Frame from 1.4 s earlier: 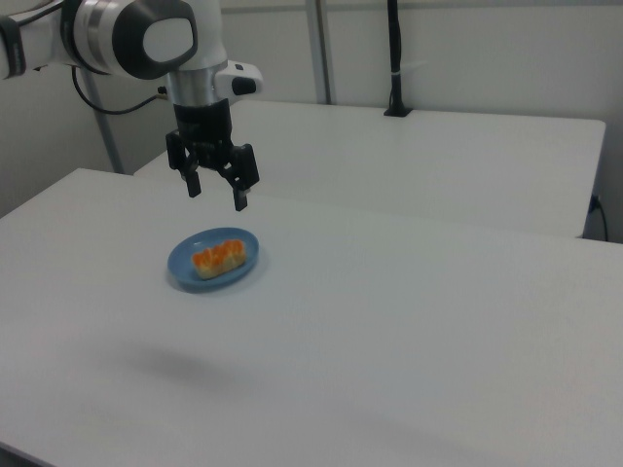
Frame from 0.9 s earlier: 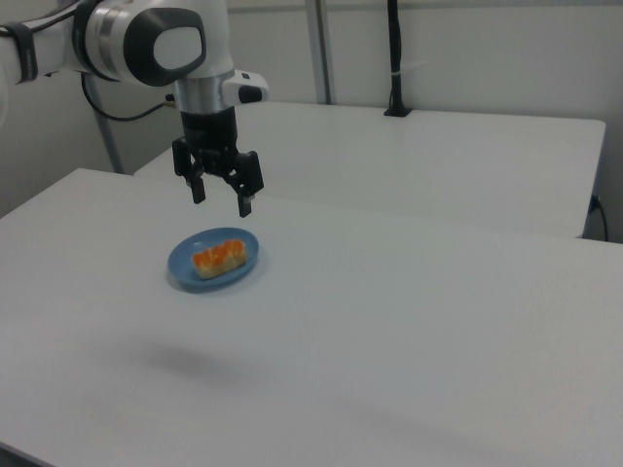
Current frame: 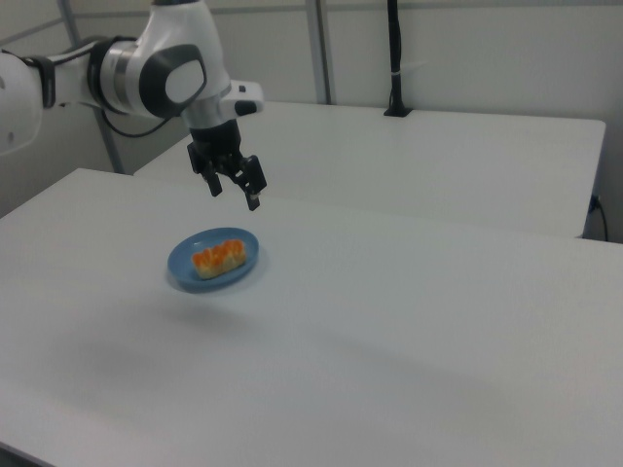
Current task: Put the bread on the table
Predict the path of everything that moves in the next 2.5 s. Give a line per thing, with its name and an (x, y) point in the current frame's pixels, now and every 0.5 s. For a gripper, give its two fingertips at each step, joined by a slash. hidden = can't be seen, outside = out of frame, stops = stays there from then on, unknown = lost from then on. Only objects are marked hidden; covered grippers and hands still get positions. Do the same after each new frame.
bread roll with orange top: (219, 259) (219, 259) (214, 257) (189, 248) (158, 273) (122, 318)
gripper: (254, 208)/(220, 196) (226, 245)/(203, 229) (227, 267)/(206, 252) (211, 241)/(201, 234) (134, 291)/(120, 287) (120, 317)/(92, 311)

